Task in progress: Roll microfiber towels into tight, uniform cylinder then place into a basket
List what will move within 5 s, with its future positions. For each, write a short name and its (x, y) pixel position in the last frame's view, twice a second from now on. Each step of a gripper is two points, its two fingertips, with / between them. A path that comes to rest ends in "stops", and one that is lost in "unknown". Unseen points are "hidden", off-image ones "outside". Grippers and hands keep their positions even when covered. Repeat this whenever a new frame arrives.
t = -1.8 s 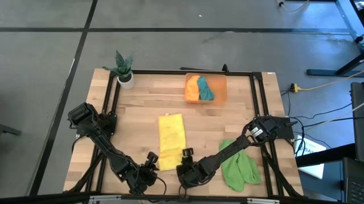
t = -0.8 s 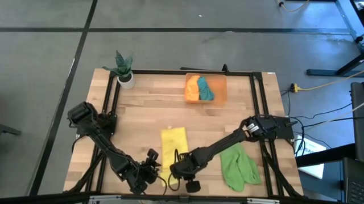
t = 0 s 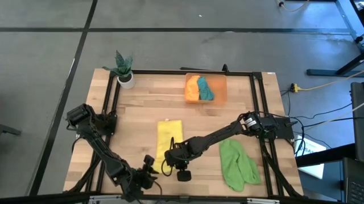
yellow microfiber towel: (169, 147) (169, 145) (169, 144) (169, 143) (171, 143) (173, 142) stops
robot's left gripper: (158, 174)/(157, 178) (158, 168)/(157, 172) (157, 167)/(156, 171) (158, 167)/(158, 168) (154, 166)/(154, 166) (158, 157)/(158, 157) (160, 148)/(160, 148) (163, 144)/(162, 147) (159, 142)/(159, 145) (153, 137)/(152, 140) (150, 129)/(150, 131)
robot's right gripper: (177, 168)/(177, 168) (176, 166)/(176, 166) (176, 166)/(176, 165) (175, 165)/(175, 165) (176, 167)/(176, 167) (180, 163)/(180, 163) (181, 152)/(181, 152) (183, 153)/(182, 151) (182, 154)/(181, 148) (181, 150)/(181, 144) (181, 156)/(180, 148)

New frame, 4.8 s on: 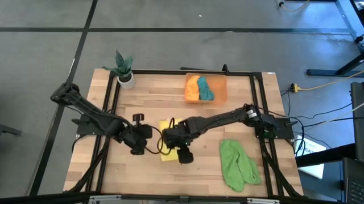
robot's left gripper: (149, 133)/(149, 136) (157, 133)/(157, 136) (161, 137)/(160, 139) (163, 144)/(162, 146) (161, 148)/(160, 151) (157, 144)/(157, 146) (157, 143)/(156, 146) (158, 143)/(157, 146) (158, 143)/(158, 146) (159, 143)/(158, 146) (159, 151)/(158, 154)

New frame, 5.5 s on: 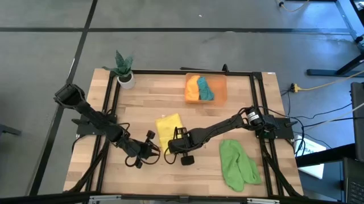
yellow microfiber towel: (171, 134) (170, 132) (170, 132) (171, 132) (171, 129) stops
robot's left gripper: (160, 152)/(159, 155) (162, 150)/(160, 154) (162, 148)/(161, 152) (163, 146)/(162, 150) (163, 144)/(162, 147) (163, 141)/(161, 145) (163, 135)/(162, 139) (163, 126)/(163, 130) stops
robot's right gripper: (180, 148)/(180, 148) (178, 146)/(178, 145) (177, 147)/(177, 146) (177, 145)/(177, 145) (176, 137)/(176, 137) (175, 130)/(175, 129) (175, 122)/(175, 122) (174, 125)/(174, 125) (173, 126)/(174, 125) (172, 126)/(173, 122) (175, 132)/(174, 126)

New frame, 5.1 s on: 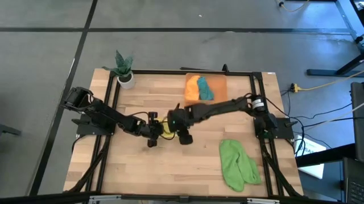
yellow microfiber towel: (171, 127) (170, 126) (170, 126) (169, 126) (165, 126) (166, 122) (168, 119) (172, 117) (176, 116) (175, 111) (173, 109)
robot's left gripper: (162, 126)/(162, 130) (162, 126)/(162, 130) (162, 127)/(162, 130) (161, 127)/(161, 130) (156, 126)/(156, 130) (156, 130)/(155, 134) (156, 129)/(156, 133) (164, 118)/(164, 122) (170, 117)/(169, 121) (172, 114)/(171, 118) (171, 108)/(170, 111)
robot's right gripper: (177, 134)/(175, 128) (179, 137)/(177, 132) (180, 136)/(178, 132) (178, 134)/(178, 134) (175, 136)/(175, 136) (174, 130)/(174, 130) (174, 122)/(174, 122) (174, 123)/(174, 123) (176, 123)/(176, 123) (177, 119)/(177, 119) (179, 111)/(179, 111)

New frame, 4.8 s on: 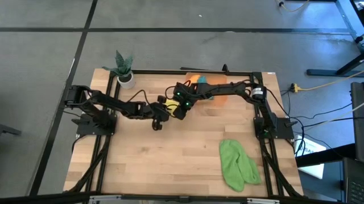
yellow microfiber towel: (173, 107) (172, 111) (173, 120) (174, 130) (172, 142) (171, 144) (171, 142) (171, 139) (171, 135) stops
orange plastic basket: (206, 88) (205, 90) (203, 95) (202, 99) stops
rolled orange towel: (193, 88) (192, 90) (190, 96) (189, 102) (189, 105) stops
rolled teal towel: (205, 89) (204, 91) (202, 96) (201, 100) stops
robot's left gripper: (172, 110)/(171, 114) (169, 102)/(169, 105) (170, 111)/(169, 114) (168, 116)/(167, 120) (168, 130)/(165, 133) (168, 140)/(165, 143) (166, 142)/(163, 144) (165, 142)/(162, 144) (163, 134)/(161, 137) (164, 139)/(161, 142) (167, 136)/(164, 140)
robot's right gripper: (178, 113)/(178, 113) (183, 117)/(184, 117) (183, 130)/(184, 130) (182, 140)/(182, 140) (182, 152)/(182, 152) (180, 152)/(180, 152) (178, 144)/(178, 144) (178, 135)/(178, 134) (181, 133)/(181, 133) stops

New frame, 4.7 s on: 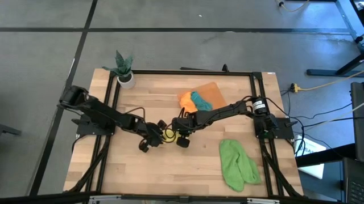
yellow microfiber towel: (172, 135) (172, 134) (172, 134) (171, 134) (171, 134) (171, 134) (171, 133) (171, 133) (172, 128) (178, 115) (187, 96)
robot's left gripper: (165, 140)/(163, 143) (166, 137)/(164, 140) (165, 137)/(163, 140) (165, 137)/(163, 140) (165, 137)/(163, 140) (165, 137)/(163, 140) (165, 138)/(163, 141) (165, 136)/(163, 140) (154, 128)/(153, 132) (150, 130)/(148, 134) (151, 128)/(150, 132)
robot's right gripper: (180, 132)/(181, 132) (181, 134)/(181, 133) (180, 137)/(179, 133) (177, 139)/(176, 130) (176, 141)/(173, 132) (177, 139)/(174, 131) (178, 138)/(176, 131) (177, 134)/(177, 133) (175, 129)/(175, 127) (176, 113)/(176, 112) (190, 96)/(190, 95)

